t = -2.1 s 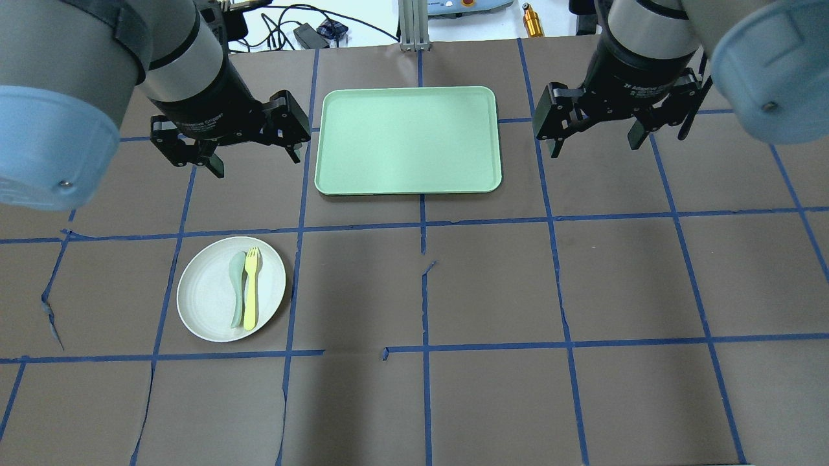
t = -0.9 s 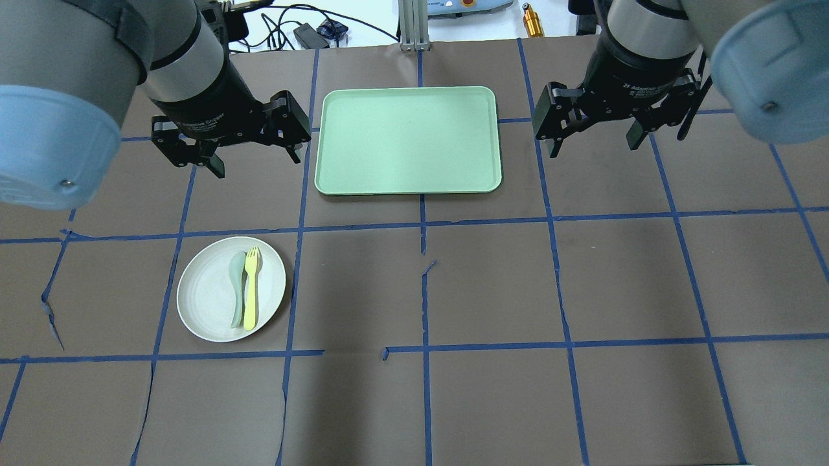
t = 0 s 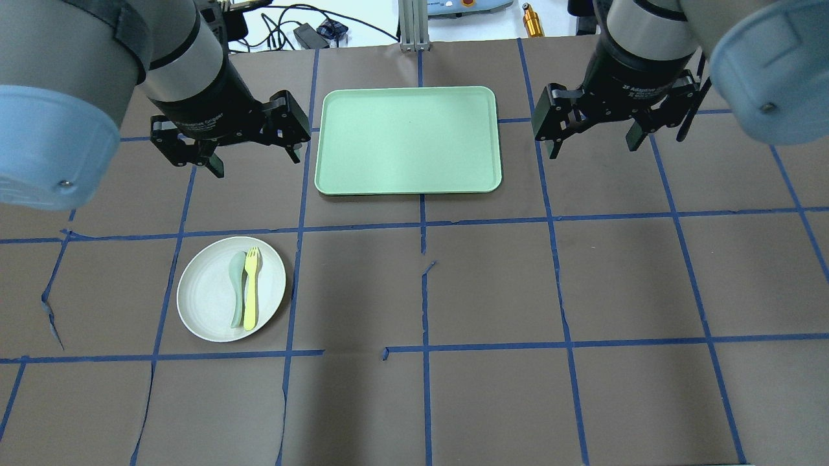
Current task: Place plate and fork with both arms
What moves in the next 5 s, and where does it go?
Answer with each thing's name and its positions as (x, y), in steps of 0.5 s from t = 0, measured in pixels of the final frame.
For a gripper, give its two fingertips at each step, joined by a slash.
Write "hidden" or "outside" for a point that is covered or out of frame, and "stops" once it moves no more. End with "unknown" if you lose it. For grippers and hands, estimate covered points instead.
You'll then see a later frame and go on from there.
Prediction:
white round plate: (232, 289) (232, 289) (232, 289) (232, 289) (232, 289) (234, 284) (250, 255) (327, 179) (384, 148) (404, 140) (407, 140)
yellow plastic fork: (250, 287) (250, 287) (250, 287) (250, 287) (250, 287) (252, 283) (266, 255) (342, 180) (395, 149) (415, 142) (418, 141)
pale green spoon: (237, 286) (237, 286) (237, 286) (237, 286) (237, 286) (239, 282) (251, 255) (328, 185) (384, 153) (404, 146) (407, 146)
robot's left gripper: (225, 171)/(294, 156) (226, 174)/(294, 160) (203, 209)/(263, 201) (163, 260)/(211, 254) (165, 290)/(207, 285) (183, 290)/(192, 289) (202, 256)/(205, 255) (277, 182)/(279, 182) (347, 141)/(348, 141) (361, 143)/(363, 142) (344, 138)/(368, 132)

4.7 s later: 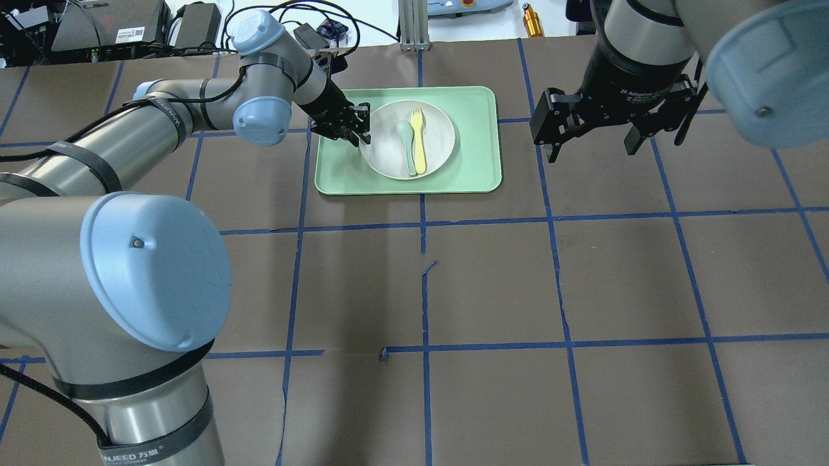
robot's left gripper: (359, 142)/(366, 140) (319, 130)/(356, 123) (255, 112)/(309, 103) (231, 161)/(297, 151) (229, 178)/(296, 169) stops
robot's right gripper: (553, 155)/(626, 149) (553, 155)/(626, 149) (553, 155)/(625, 149) (554, 154)/(626, 148) (509, 136)/(573, 131) (431, 95)/(478, 92) (397, 116)/(436, 117) (406, 133)/(432, 131) (416, 146)/(434, 144) (418, 154)/(435, 152) (419, 154)/(432, 152)

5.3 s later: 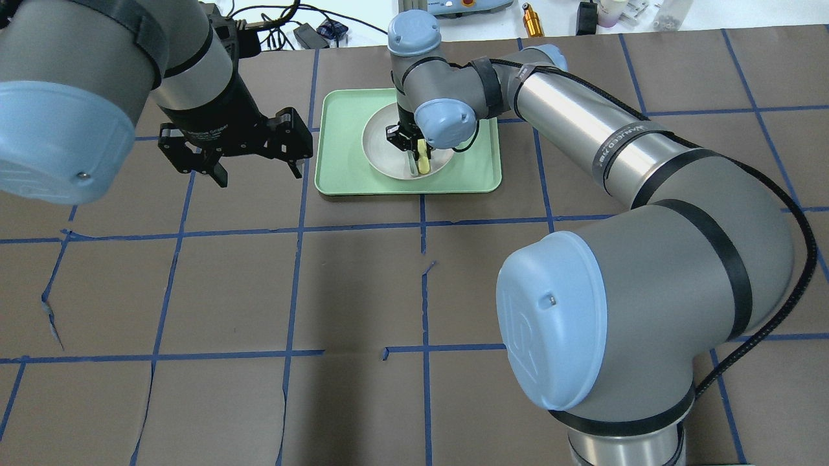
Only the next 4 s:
yellow plastic fork: (421, 141) (444, 140) (467, 139) (478, 140) (471, 144) stops
robot's right gripper: (421, 154)/(431, 153) (437, 136)/(447, 135) (482, 140)/(492, 139) (475, 154)/(484, 154) (472, 151)/(499, 148) (516, 140)/(570, 130) (572, 172)/(640, 160) (570, 155)/(642, 150) (569, 140)/(641, 136)

